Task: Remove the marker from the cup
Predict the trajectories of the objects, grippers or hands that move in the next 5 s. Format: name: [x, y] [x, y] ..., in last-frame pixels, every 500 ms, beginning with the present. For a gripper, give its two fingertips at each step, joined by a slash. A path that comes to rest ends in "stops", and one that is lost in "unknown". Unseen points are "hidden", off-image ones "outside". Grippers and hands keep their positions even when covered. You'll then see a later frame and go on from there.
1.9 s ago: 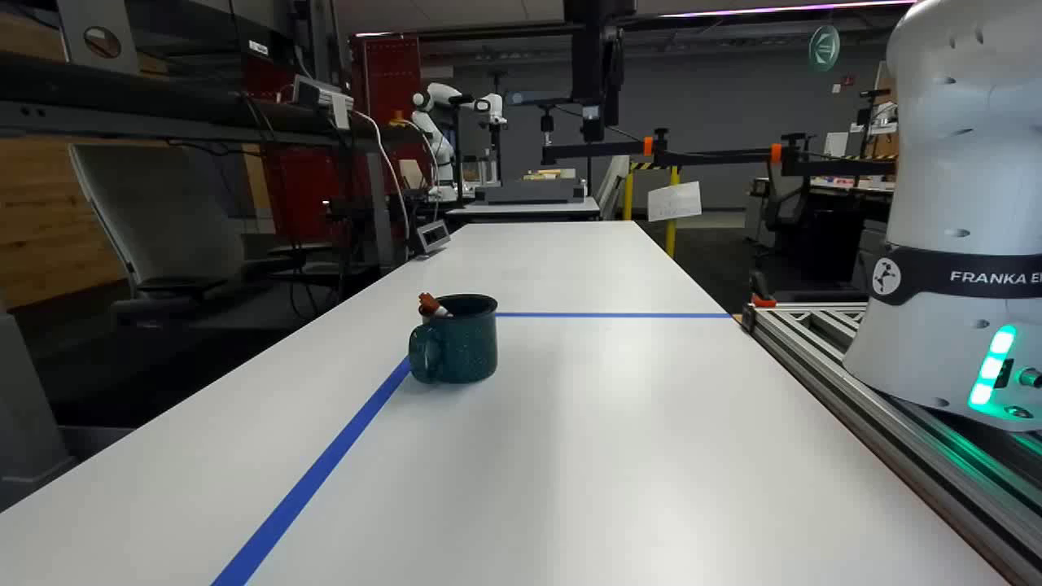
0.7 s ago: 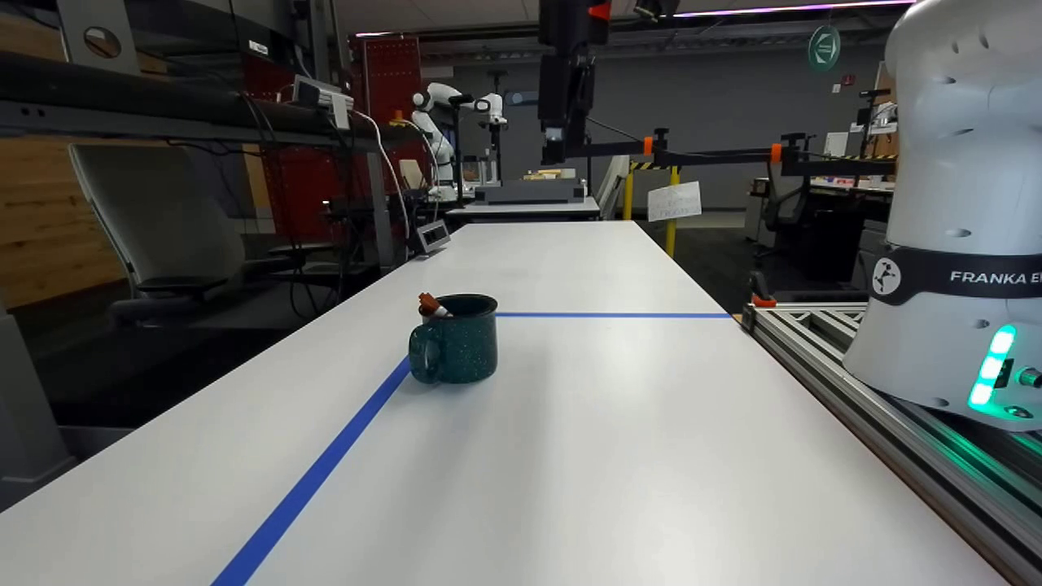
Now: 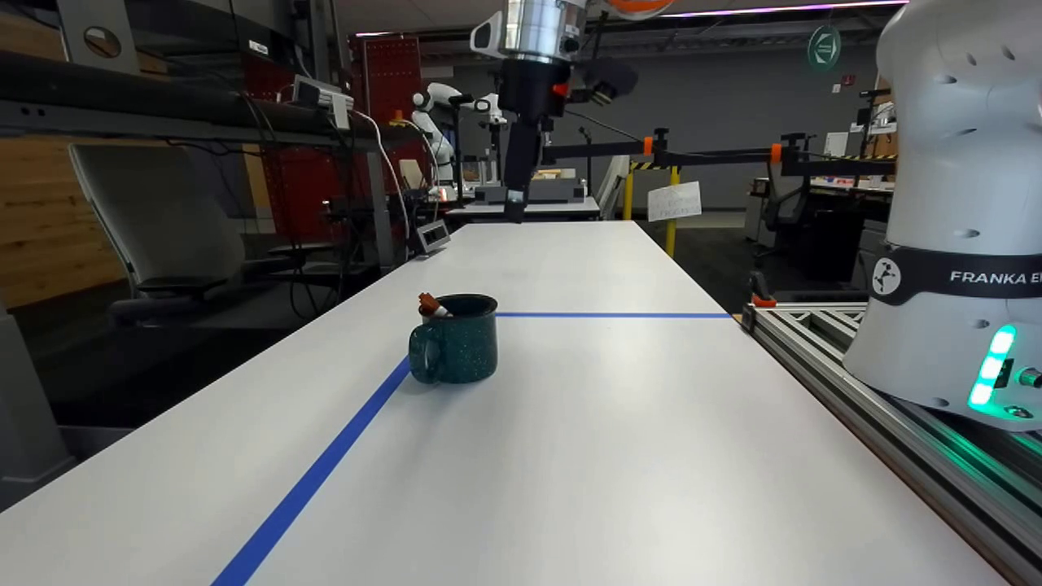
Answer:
gripper: [519, 207]/[514, 222] [484, 227]/[483, 243] [468, 229]/[465, 244] [468, 231]/[465, 246] [468, 246]/[462, 261] [450, 248]/[445, 262] [450, 266]/[450, 283] [447, 288]/[447, 303] [442, 300]/[442, 310] [439, 303]/[439, 310] [444, 314]/[443, 318]

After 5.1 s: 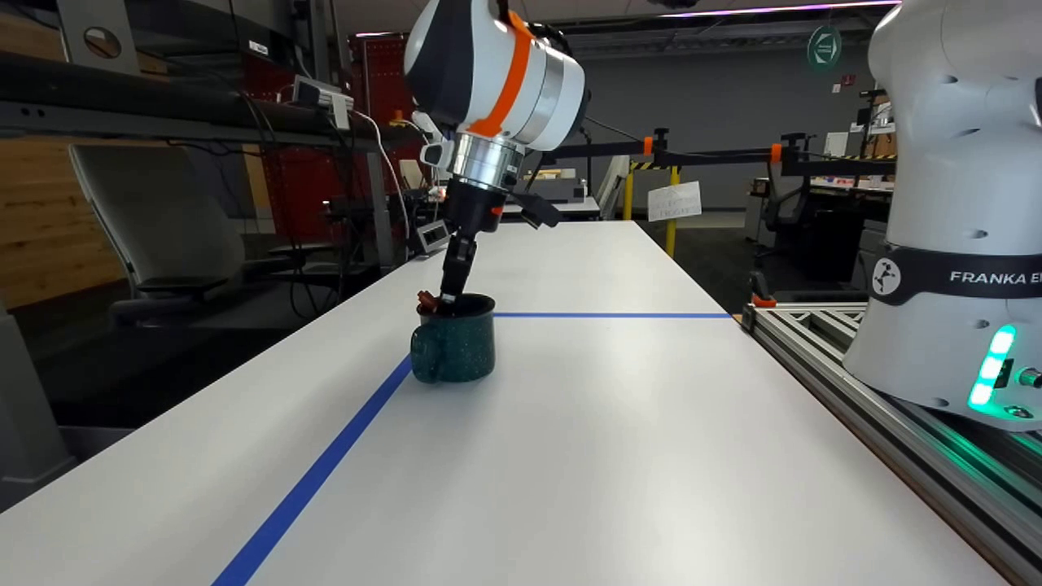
brown Expo marker: [453, 327] [453, 321] [442, 295] [430, 267] [446, 271] [478, 303] [491, 331] [501, 355] [497, 364] [497, 371] [497, 386]
gripper: [444, 314]/[443, 318] [441, 308]/[441, 312] [433, 285]/[433, 289] [417, 259]/[418, 262] [432, 256]/[436, 258] [469, 297]/[475, 300] [479, 326]/[485, 330] [492, 350]/[498, 355] [486, 360]/[492, 365] [483, 371]/[489, 376] [485, 374]/[500, 387]

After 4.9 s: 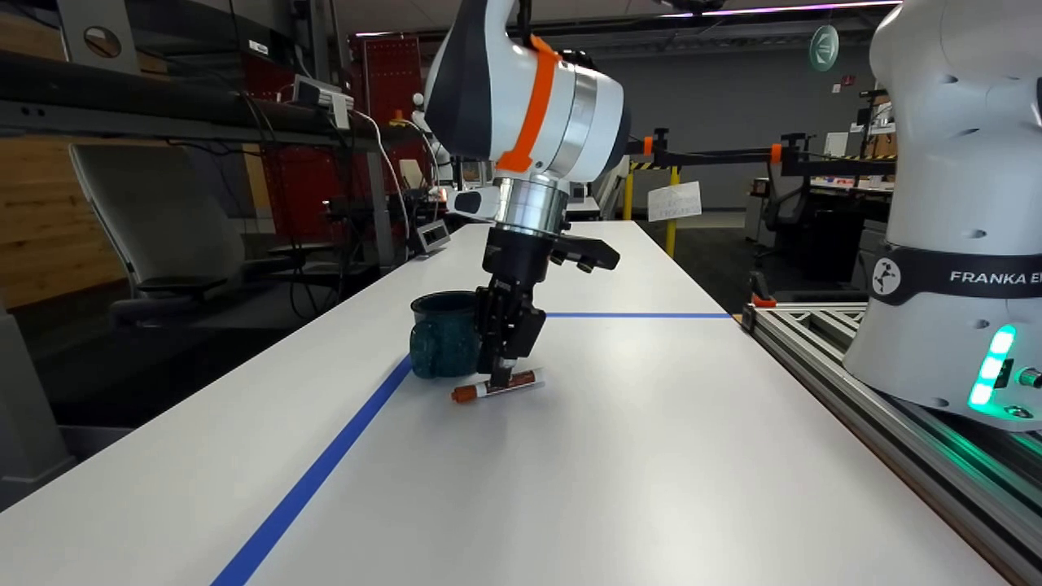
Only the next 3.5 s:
gripper: [485, 374]/[498, 386] [474, 359]/[506, 385] [474, 341]/[502, 370] [496, 329]/[502, 361] [497, 327]/[485, 355] [484, 306]/[463, 332] [475, 280]/[455, 303] [471, 276]/[451, 298]

